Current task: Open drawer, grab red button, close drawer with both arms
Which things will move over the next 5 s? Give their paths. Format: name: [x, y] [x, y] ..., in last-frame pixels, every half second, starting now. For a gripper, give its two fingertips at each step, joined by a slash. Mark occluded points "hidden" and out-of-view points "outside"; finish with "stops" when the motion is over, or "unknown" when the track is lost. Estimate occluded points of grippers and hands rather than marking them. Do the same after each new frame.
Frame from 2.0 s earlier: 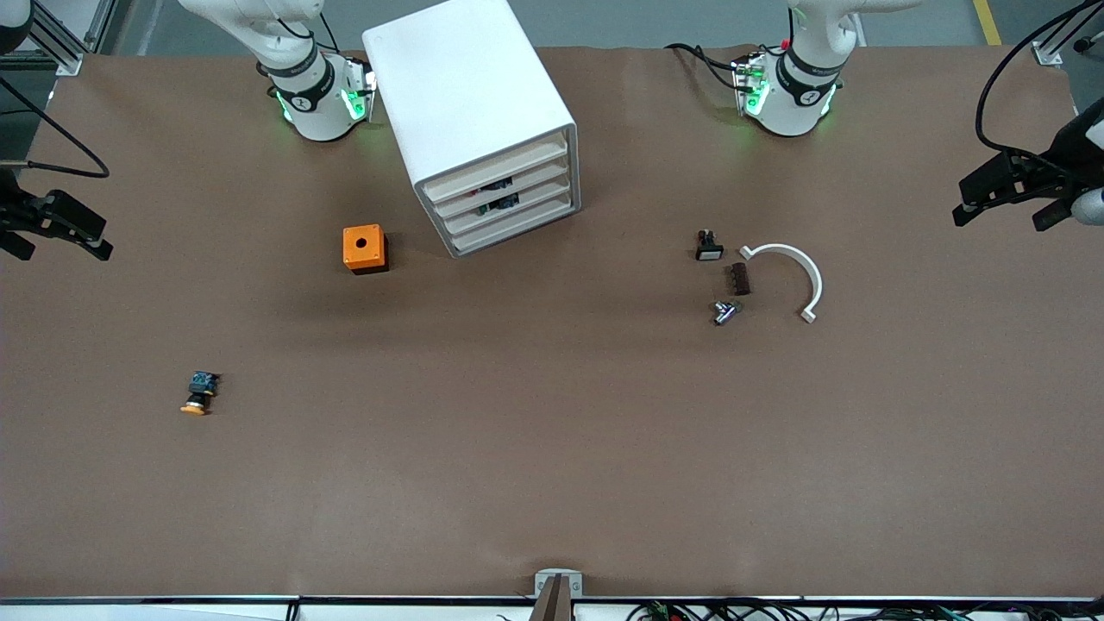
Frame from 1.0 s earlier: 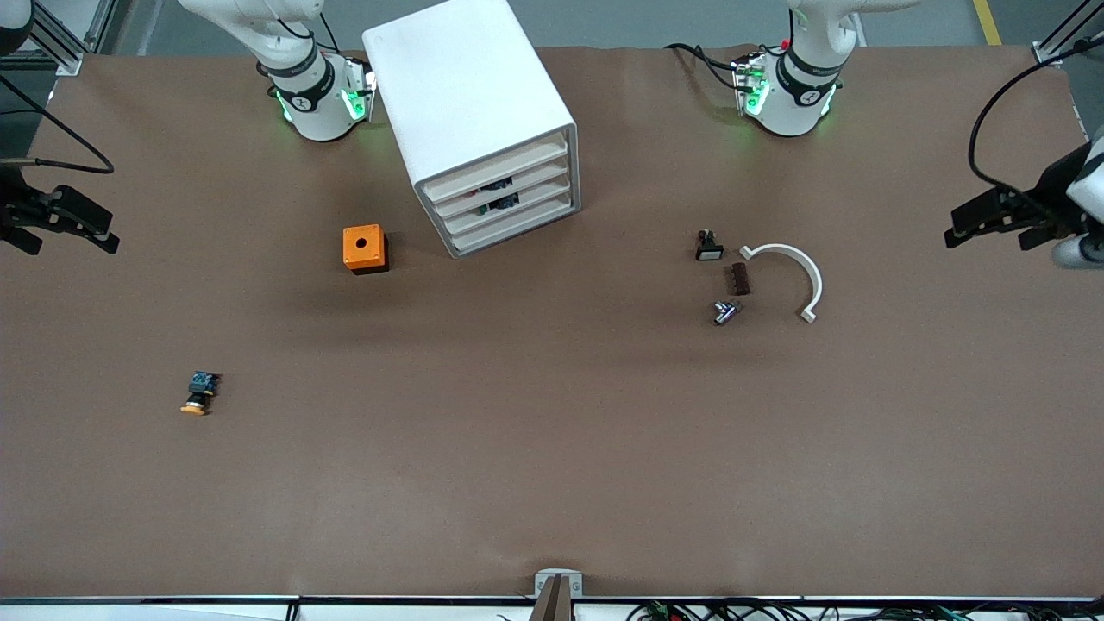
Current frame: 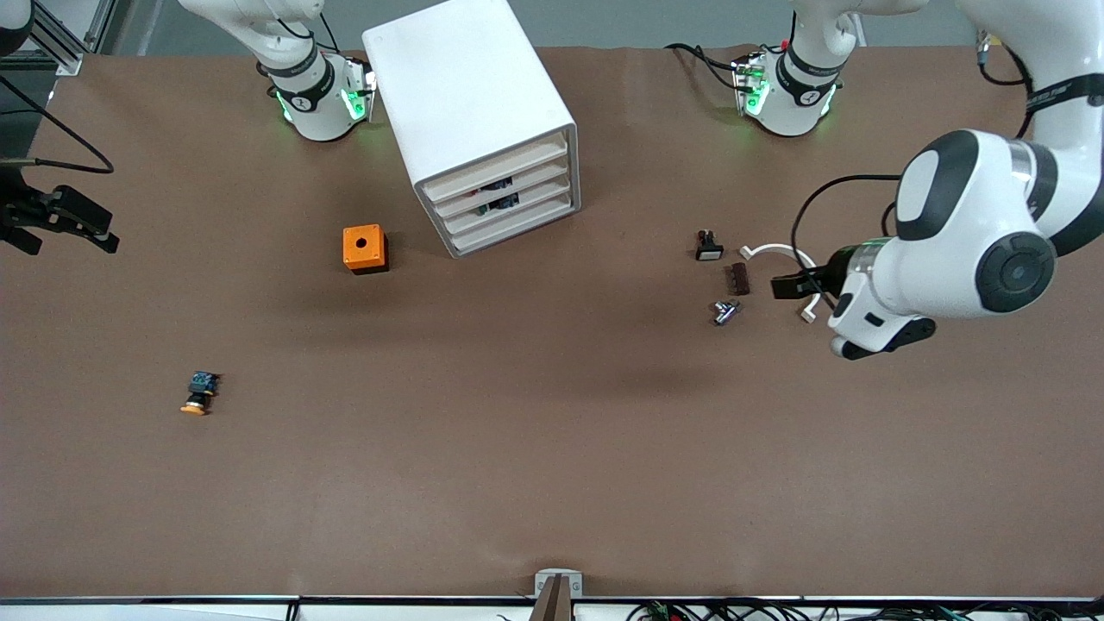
robot's left gripper: [776, 283]/[829, 267] [689, 290]/[727, 252] [635, 278]/[656, 232] [593, 257]/[601, 214] [566, 232]/[570, 195] [558, 214]/[560, 187] [550, 193]/[551, 172] [548, 171]/[548, 152] [546, 164]/[546, 152] [546, 162]/[546, 159] [552, 175]/[552, 172]

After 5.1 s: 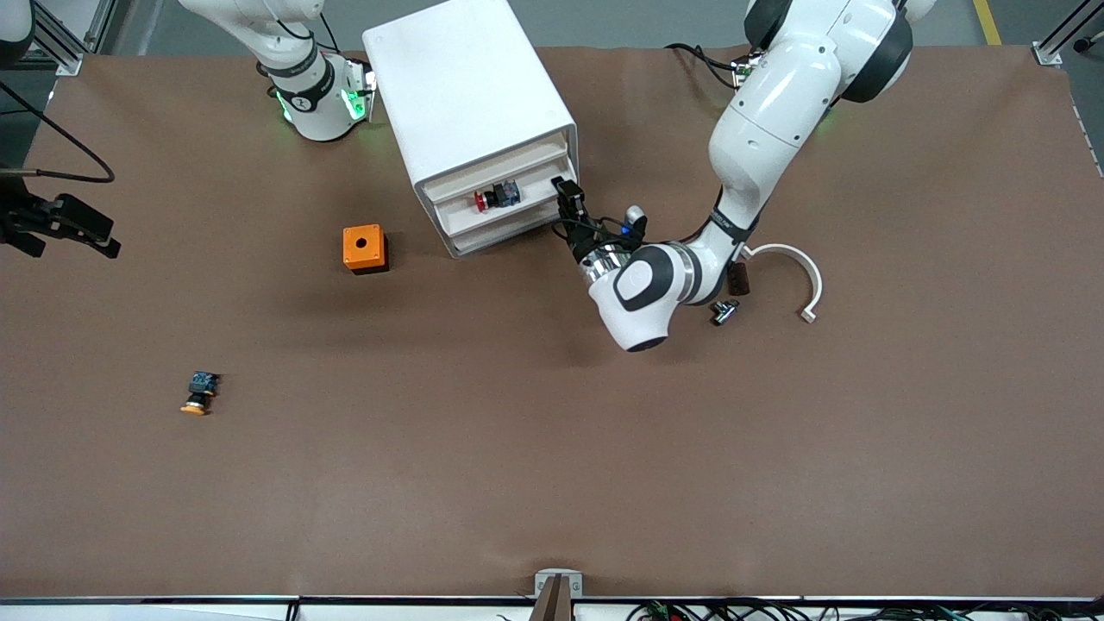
red push button: [497, 197] [509, 225] [509, 229] [509, 229] [509, 229] [509, 229] [509, 229] [509, 229] [507, 230] [493, 236] [414, 288]
white cabinet drawer: [492, 171] [502, 198] stops
robot's left gripper: [553, 179]/[553, 175] [564, 209]/[564, 204] [566, 219]/[566, 212] [565, 245]/[570, 216] [575, 274]/[599, 233] [592, 300]/[628, 264] [600, 335]/[640, 306] [584, 358]/[628, 334] [573, 357]/[620, 336] [574, 355]/[619, 331] [563, 330]/[609, 309]
robot's right gripper: [45, 251]/[114, 252] [120, 251]/[181, 264] [259, 230]/[309, 261] [371, 219]/[408, 259] [445, 217]/[476, 258] [480, 214]/[509, 251] [493, 205]/[523, 239] [498, 208]/[521, 235] [503, 217]/[517, 233] [490, 221]/[505, 237] [407, 278]/[427, 291]

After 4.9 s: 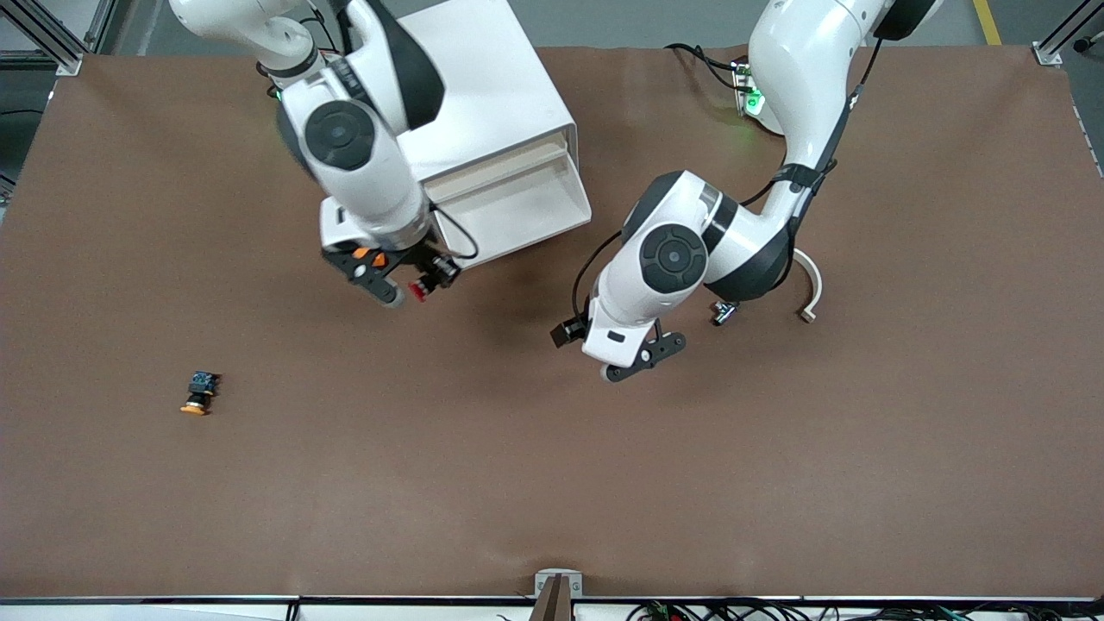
red push button: [428, 281] [344, 321] [272, 362] [255, 388] stops
white cabinet drawer: [504, 202] [504, 202] [504, 202] [504, 202] [501, 196] [494, 178] [488, 161] stops
robot's left gripper: [566, 338]/[611, 315] [548, 304]/[594, 286] [534, 283]/[580, 266] [524, 263]/[569, 247] [516, 252]/[560, 234] [500, 236]/[542, 216] [488, 219]/[529, 198] [486, 213]/[526, 191] [486, 216]/[527, 195] [519, 262]/[563, 240] [603, 284]/[654, 267]
robot's right gripper: [425, 267]/[445, 281] [332, 313]/[354, 321] [262, 352]/[285, 356] [246, 381]/[268, 383] [232, 390]/[254, 391] [233, 392]/[254, 392] [230, 396]/[258, 396] [200, 408]/[248, 407] [166, 391]/[220, 390] [134, 358]/[194, 354] [92, 321]/[156, 319]

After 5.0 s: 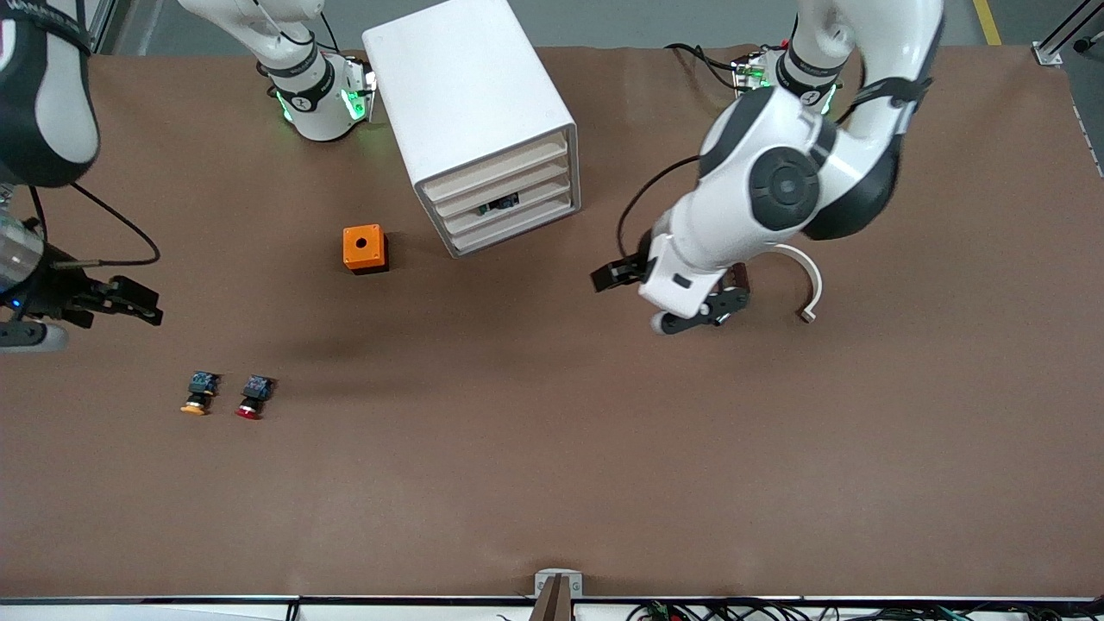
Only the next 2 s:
robot's left gripper: [600, 285]/[651, 267] [742, 264]/[803, 258] [869, 252]/[932, 250] [923, 221]/[988, 222] [935, 244]/[1002, 244]
robot's right gripper: [93, 322]/[157, 320] [56, 273]/[123, 270] [52, 245]/[119, 248] stops

